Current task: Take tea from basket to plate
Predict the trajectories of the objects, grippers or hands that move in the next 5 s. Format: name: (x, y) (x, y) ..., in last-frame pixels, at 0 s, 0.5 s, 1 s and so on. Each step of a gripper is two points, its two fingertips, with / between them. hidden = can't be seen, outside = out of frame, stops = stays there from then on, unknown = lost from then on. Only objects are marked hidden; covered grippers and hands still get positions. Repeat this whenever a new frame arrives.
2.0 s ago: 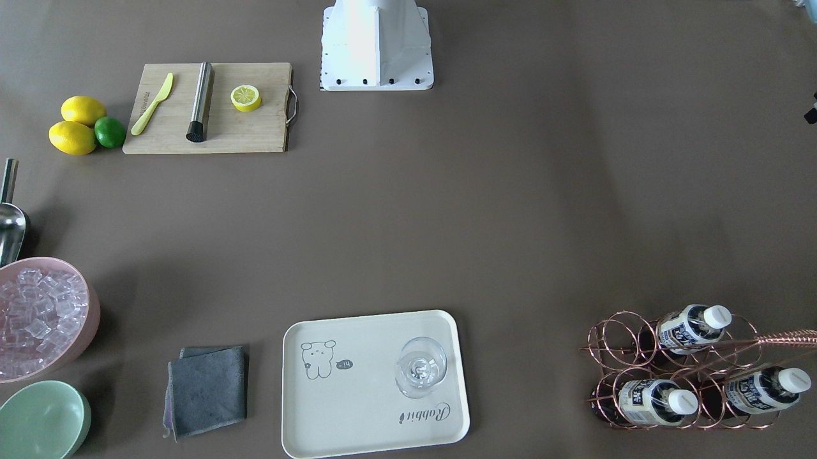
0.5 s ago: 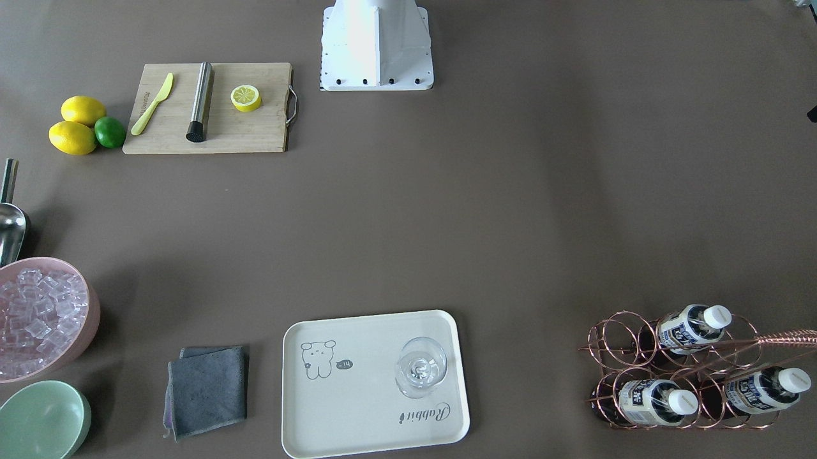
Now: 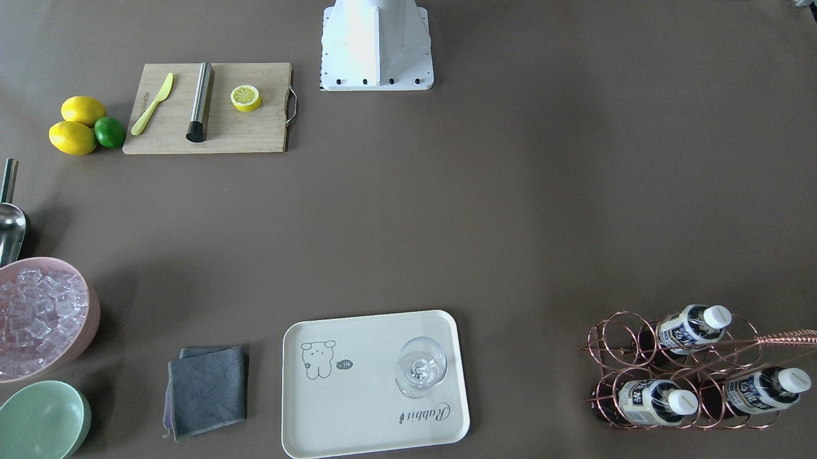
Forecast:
copper wire basket: (689, 368) (689, 368) (689, 368) (689, 368) (689, 368) (689, 368) (689, 368) (695, 368) (702, 363) (713, 339) (685, 303)
tea bottle with white cap: (648, 402) (648, 402) (648, 402) (648, 402) (648, 402) (648, 402) (648, 402) (659, 410) (674, 413) (691, 385) (660, 346)
tea bottle with white cap: (684, 331) (684, 331) (684, 331) (684, 331) (684, 331) (684, 331) (684, 331) (689, 335) (699, 333) (720, 308) (693, 274)
tea bottle with white cap: (753, 393) (753, 393) (753, 393) (753, 393) (753, 393) (753, 393) (753, 393) (762, 390) (773, 383) (787, 363) (758, 328)
robot's left gripper: outside outside outside/(802, 213) outside outside outside/(790, 319) outside/(785, 330) (810, 369)/(794, 351) outside outside outside

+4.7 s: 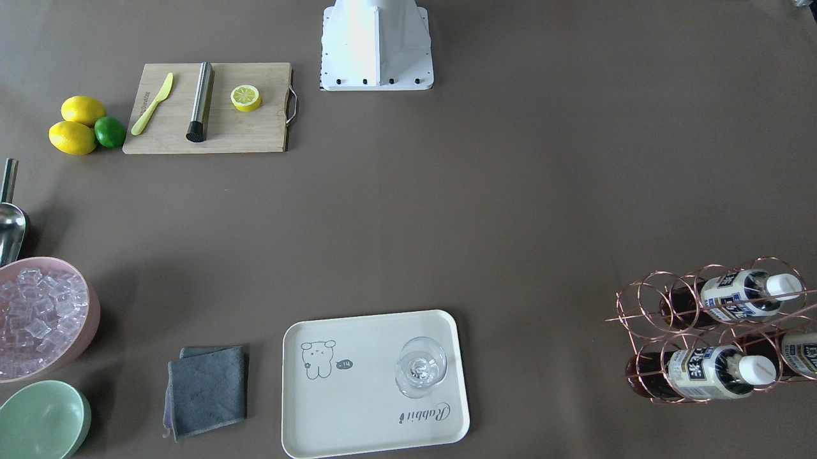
copper wire basket: (717, 329) (662, 285) (606, 242) (539, 204) (445, 181) (419, 171) (395, 161) (378, 154) stops
tea bottle with white cap: (698, 374) (633, 326) (568, 279) (493, 236) (397, 204) (372, 194) (350, 184) (334, 177) stops
tea bottle with white cap: (729, 298) (669, 257) (608, 215) (538, 179) (446, 154) (419, 144) (393, 134) (375, 128) stops
tea bottle with white cap: (793, 354) (733, 309) (674, 264) (601, 227) (499, 205) (472, 191) (449, 178) (431, 168) stops
robot's left gripper: outside outside (800, 172)/(784, 159) (584, 149)/(575, 137) (472, 127)/(468, 115) (432, 111)/(429, 100) (402, 98)/(399, 87) (388, 95)/(385, 83) (385, 100)/(382, 89) stops
robot's right gripper: outside outside outside outside outside outside outside (53, 179)/(6, 173) (183, 175)/(138, 160) (281, 163)/(235, 146) (334, 167)/(288, 150)

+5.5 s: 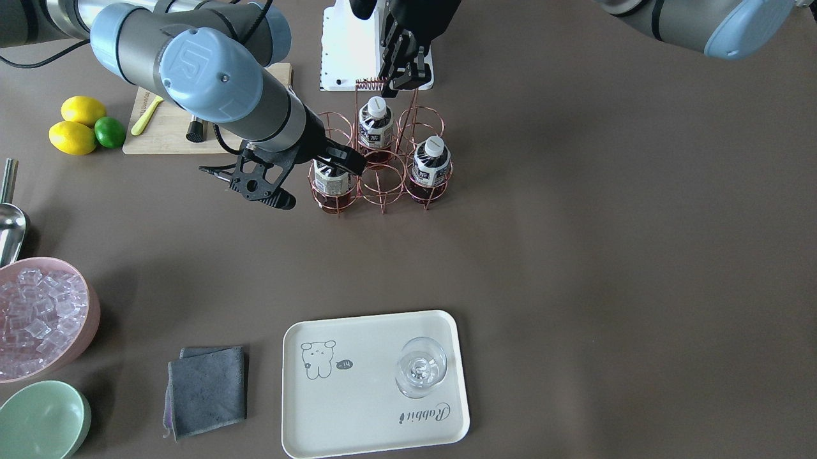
copper wire basket: (377, 156) (377, 156) (377, 156) (376, 158) (372, 165) (369, 172) (411, 180) (481, 189) (550, 198) (599, 220) (638, 248)
tea bottle with white cap: (332, 176) (331, 166) (330, 157) (326, 174) (317, 249) (307, 324) (310, 355) (320, 360) (330, 365) stops
tea bottle with white cap: (375, 128) (374, 128) (373, 128) (373, 132) (372, 141) (372, 150) (414, 156) (482, 162) (549, 168) (598, 189) (636, 217)
tea bottle with white cap: (429, 167) (429, 167) (430, 167) (430, 170) (430, 181) (430, 191) (476, 197) (549, 201) (623, 204) (673, 226) (713, 257)
robot's left gripper: (387, 102)/(384, 90) (388, 102)/(385, 91) (388, 102)/(385, 90) (387, 102)/(384, 90) (387, 100)/(384, 89) (394, 97)/(390, 86) (433, 98)/(428, 87) (531, 94)/(521, 82) (647, 102)/(633, 90) (681, 114)/(668, 103) (736, 149)/(722, 137)
robot's right gripper: (357, 173)/(313, 157) (353, 165)/(327, 156) (345, 151)/(328, 144) (333, 117)/(314, 108) (328, 170)/(309, 158) (303, 297)/(283, 286) (302, 356)/(281, 347) (331, 348)/(310, 342) (330, 346)/(307, 342) (352, 345)/(292, 339) (312, 271)/(250, 271)

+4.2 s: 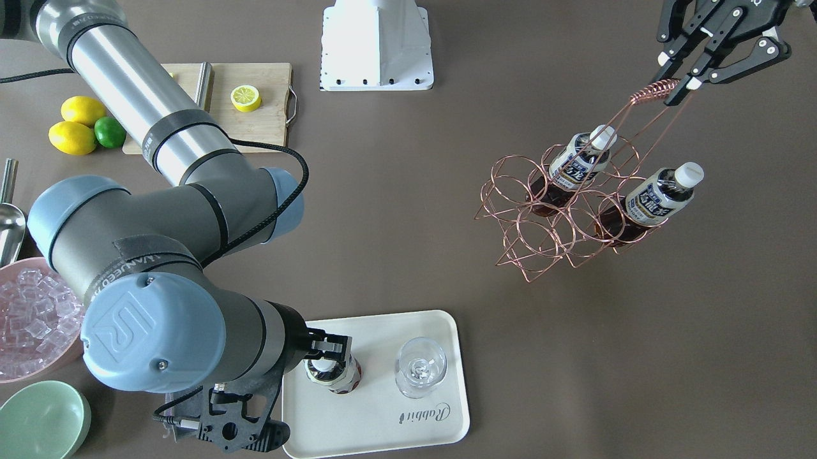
copper wire basket: (573, 201) (612, 229) (651, 257) (682, 289) (695, 322) (702, 340) (709, 358) (710, 364) (706, 361) (699, 361) (695, 361)
tea bottle with white cap: (572, 170) (610, 198) (649, 226) (680, 257) (695, 289) (704, 308) (712, 327) (713, 335) (708, 333) (700, 334) (695, 334)
tea bottle with white cap: (647, 205) (687, 236) (726, 267) (756, 303) (765, 345) (772, 364) (778, 383) (779, 390) (775, 387) (767, 386) (763, 384)
robot's left gripper: (664, 107)/(651, 95) (690, 117)/(678, 105) (763, 170)/(748, 158) outside/(803, 222) outside outside outside outside outside outside outside
robot's right gripper: (336, 347)/(303, 342) (352, 331)/(290, 324) (265, 252)/(203, 256) (101, 211)/(40, 211) outside outside outside outside outside outside outside

